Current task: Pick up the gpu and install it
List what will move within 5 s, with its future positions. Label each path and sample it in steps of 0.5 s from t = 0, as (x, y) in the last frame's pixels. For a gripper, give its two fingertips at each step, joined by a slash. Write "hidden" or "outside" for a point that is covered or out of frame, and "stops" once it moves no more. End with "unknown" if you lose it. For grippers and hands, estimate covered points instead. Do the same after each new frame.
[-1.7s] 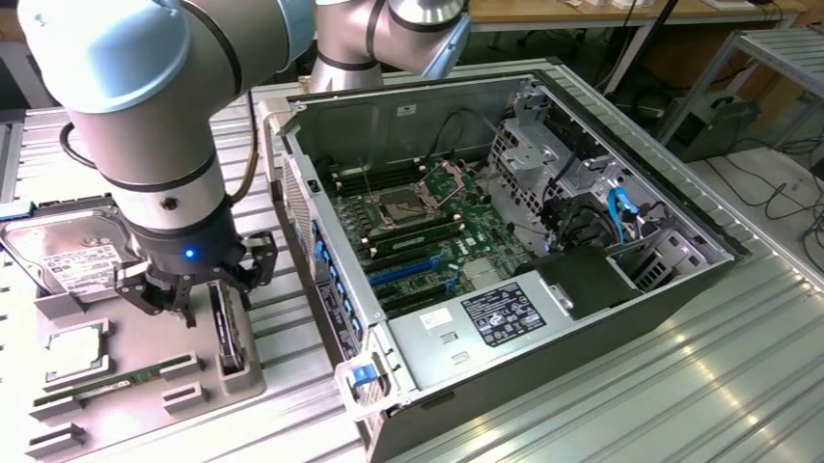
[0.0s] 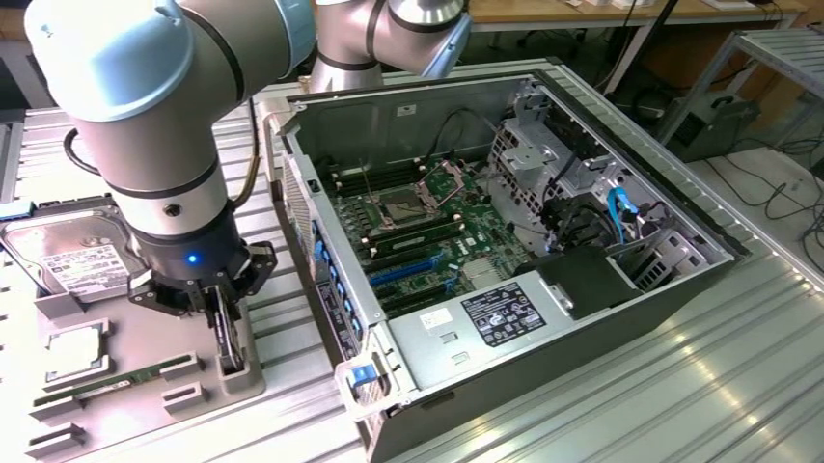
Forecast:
graphics card: (228, 329) (228, 329) (228, 329) (228, 329) (227, 327) (226, 325) (225, 323) (222, 320) (220, 317) stops
gripper: (232, 316)/(213, 322) (232, 317)/(215, 322) (232, 317)/(215, 322) (232, 317)/(215, 322) (231, 315)/(214, 320) (230, 312)/(213, 317) (230, 310)/(212, 315) (228, 307)/(210, 312) (227, 304)/(209, 309) stops

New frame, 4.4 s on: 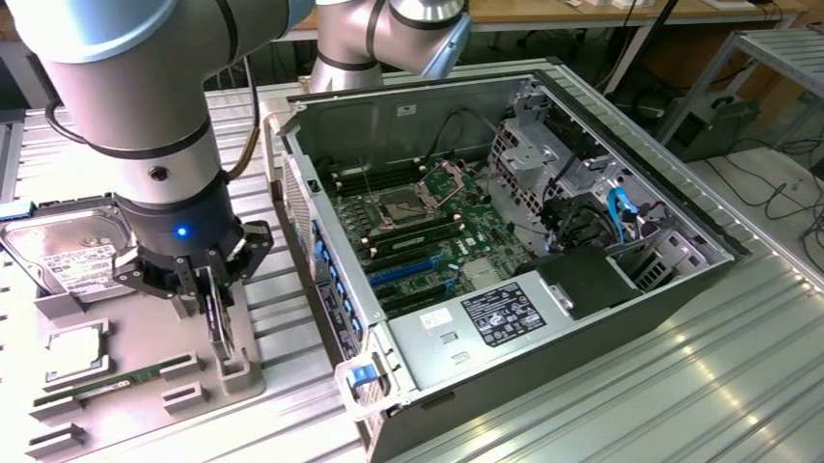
graphics card: (219, 315) (217, 313) (216, 310) (212, 304) (211, 300) (210, 296) (208, 293) (206, 290) (203, 285) (200, 278) (197, 271)
gripper: (226, 301)/(208, 306) (226, 299)/(207, 304) (225, 297)/(207, 302) (223, 290)/(204, 295) (222, 287)/(202, 292) (221, 284)/(201, 289) (219, 281)/(200, 286) (218, 278)/(198, 283) (217, 274)/(197, 279) (215, 269)/(195, 274) (213, 263)/(193, 268)

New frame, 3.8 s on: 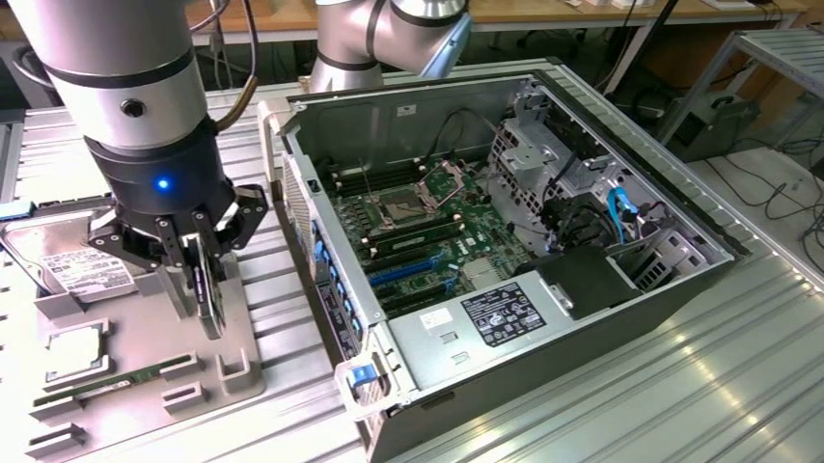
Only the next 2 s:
graphics card: (205, 288) (202, 281) (199, 274) (196, 267) (192, 260)
gripper: (217, 275)/(198, 280) (216, 271)/(196, 276) (214, 266)/(193, 271) (212, 259)/(191, 264) (209, 251)/(187, 256)

